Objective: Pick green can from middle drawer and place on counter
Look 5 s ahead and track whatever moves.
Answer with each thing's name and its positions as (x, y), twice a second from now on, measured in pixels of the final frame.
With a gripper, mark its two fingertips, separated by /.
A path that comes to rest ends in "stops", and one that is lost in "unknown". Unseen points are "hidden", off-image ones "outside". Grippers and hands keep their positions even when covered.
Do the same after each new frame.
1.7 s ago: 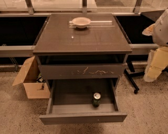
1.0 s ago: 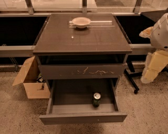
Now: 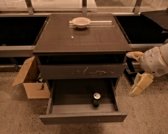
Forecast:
robot gripper with yellow fingers: (127, 54)/(131, 95) (123, 61)/(128, 100) (120, 68)/(125, 105) (116, 74)/(122, 109) (114, 79)/(119, 112) (112, 83)/(117, 114) (110, 86)/(114, 116) (106, 86)/(110, 114) (104, 87)/(106, 112) (103, 87)/(103, 111) (102, 85)/(101, 109)

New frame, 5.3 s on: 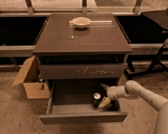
green soda can: (96, 100) (96, 100) (96, 99) (98, 98) (102, 95) (104, 92) (104, 90) (106, 80) (110, 72) (111, 67) (113, 57)
robot gripper with yellow fingers: (101, 85)/(99, 107) (97, 88)/(96, 105) (94, 91)/(93, 101) (95, 91)/(95, 101) (99, 88)/(99, 98) (101, 85)/(102, 95) (101, 82)/(103, 93) (103, 72)/(105, 83) (106, 64)/(108, 77) (107, 59)/(109, 72) (110, 48)/(112, 62)

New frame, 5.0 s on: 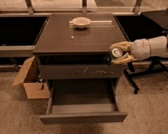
green soda can: (113, 57) (116, 46) (118, 36) (114, 30) (111, 29) (110, 29) (107, 27) (105, 26) (103, 26) (100, 28) (99, 30)
robot gripper with yellow fingers: (110, 48)/(112, 62) (113, 37)/(114, 51) (116, 26)/(116, 40) (112, 20)/(111, 33) (110, 19)/(109, 31) (108, 18)/(107, 30) (106, 16)/(104, 27) (104, 16)/(102, 26) (101, 16)/(99, 25) (98, 18)/(96, 27) (97, 20)/(95, 29)

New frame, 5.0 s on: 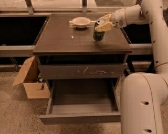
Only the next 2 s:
green soda can: (99, 30) (99, 32) (98, 33) (96, 33) (96, 33)
robot gripper with yellow fingers: (97, 20)/(95, 29) (97, 22)/(95, 30) (97, 23)/(94, 32) (102, 18)/(98, 35) (109, 14)/(102, 34)

